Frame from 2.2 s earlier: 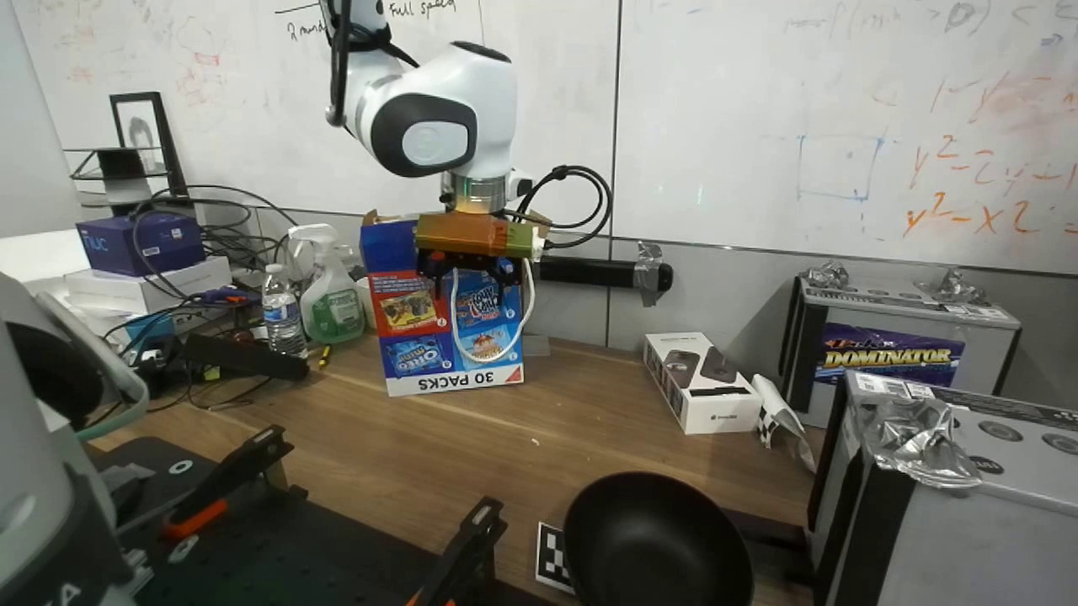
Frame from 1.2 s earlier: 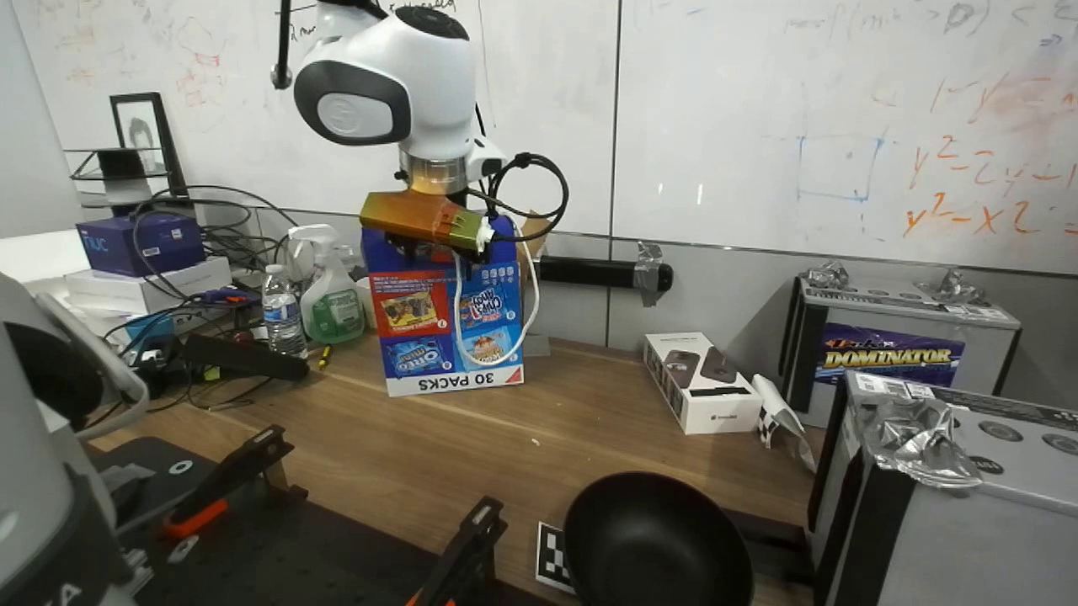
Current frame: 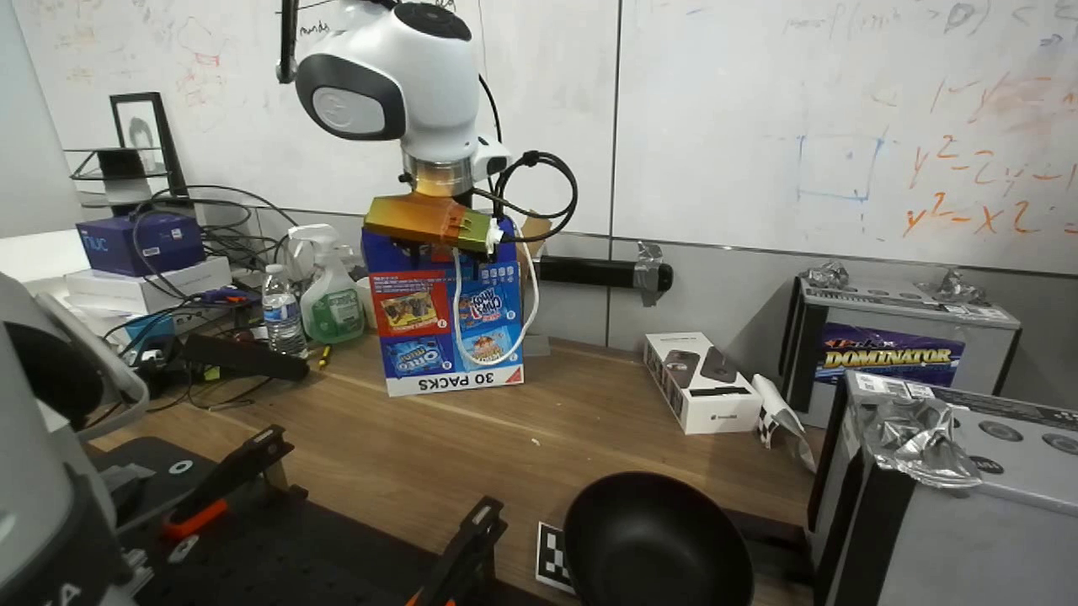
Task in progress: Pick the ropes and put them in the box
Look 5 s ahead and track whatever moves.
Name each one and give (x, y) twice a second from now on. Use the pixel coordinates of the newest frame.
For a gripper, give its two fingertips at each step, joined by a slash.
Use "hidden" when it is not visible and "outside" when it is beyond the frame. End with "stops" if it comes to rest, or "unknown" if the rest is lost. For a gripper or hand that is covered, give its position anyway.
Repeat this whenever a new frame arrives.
white rope: (495, 306) (493, 308) (490, 309) (488, 310) (501, 316) (521, 322) (536, 324) (537, 315) (533, 297) (512, 250) (483, 205)
gripper: (473, 277)/(418, 268) (475, 279)/(420, 270) (466, 282)/(431, 277) (451, 284)/(447, 283) (465, 292)/(462, 292) (488, 308)/(485, 308) (510, 304)/(507, 304) (516, 287)/(513, 288) (518, 261)/(515, 262) (500, 178)/(498, 179) (466, 94)/(464, 96)

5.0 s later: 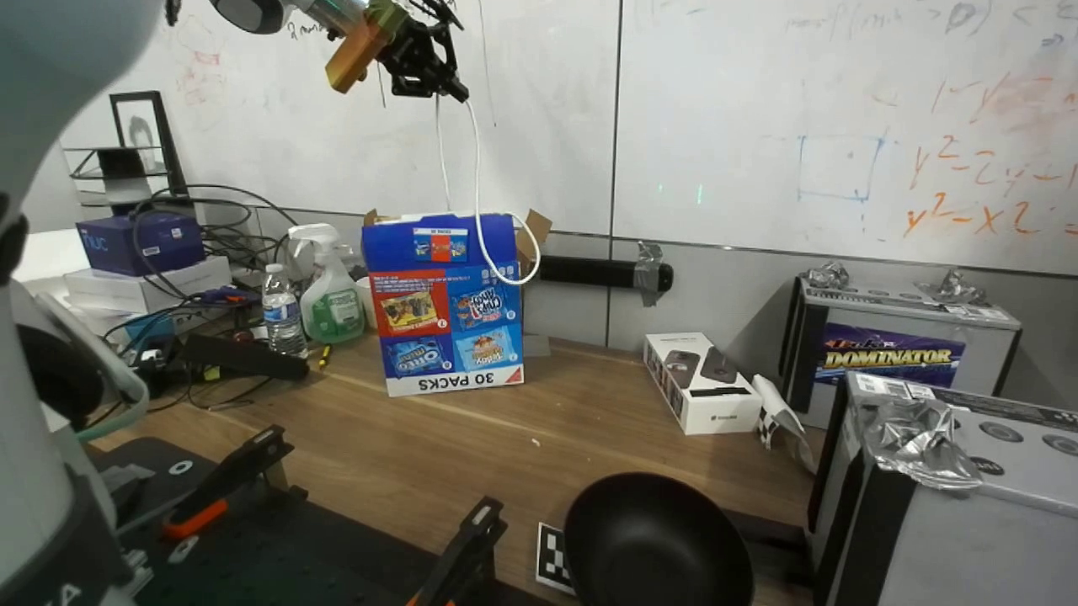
white rope: (483, 205) (463, 172) (455, 158) (453, 159) (455, 173) (458, 186) (471, 203) (477, 210) stops
gripper: (466, 94)/(464, 96) (441, 42)/(440, 45) (434, 22)/(433, 24) (419, 36)/(417, 37) (490, 66)/(488, 67) (469, 116)/(466, 116) (472, 145)/(450, 145) (491, 160)/(447, 166) (496, 161)/(449, 174) (528, 168)/(482, 181) (544, 198)/(499, 207)

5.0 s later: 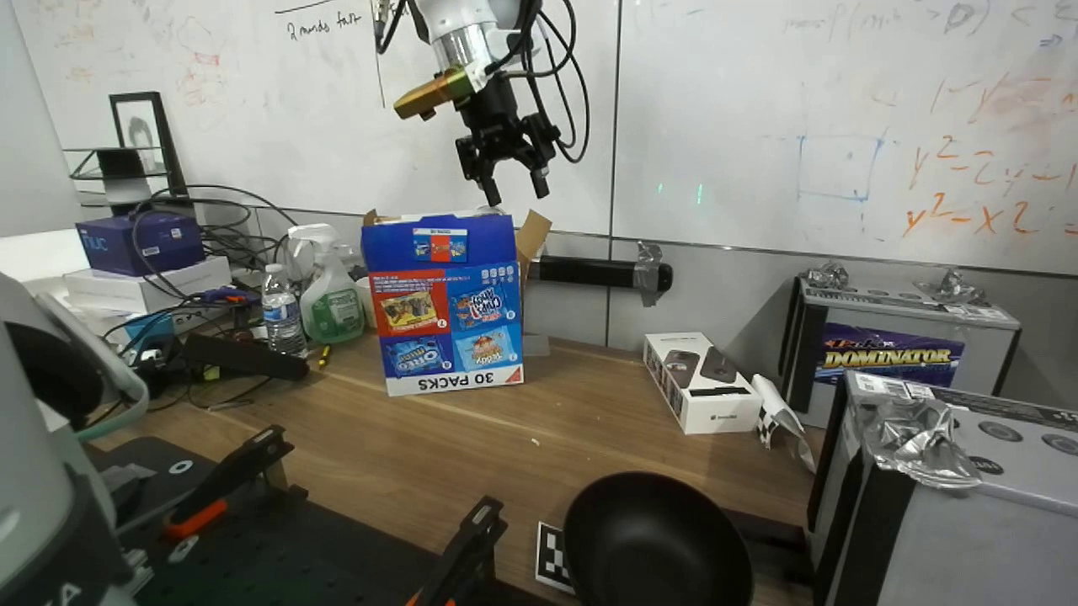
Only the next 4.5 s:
blue cardboard snack box: (448, 305) (448, 305) (448, 305) (448, 305) (447, 305) (448, 305) (448, 308) (454, 314) (461, 322) (468, 329)
gripper: (544, 198)/(499, 207) (553, 208)/(509, 212) (553, 211)/(511, 209) (556, 240)/(514, 240) (537, 224)/(496, 219) (534, 204)/(494, 198) (511, 236)/(469, 235) (505, 206)/(456, 217) (513, 120)/(458, 140) (490, 96)/(424, 110)

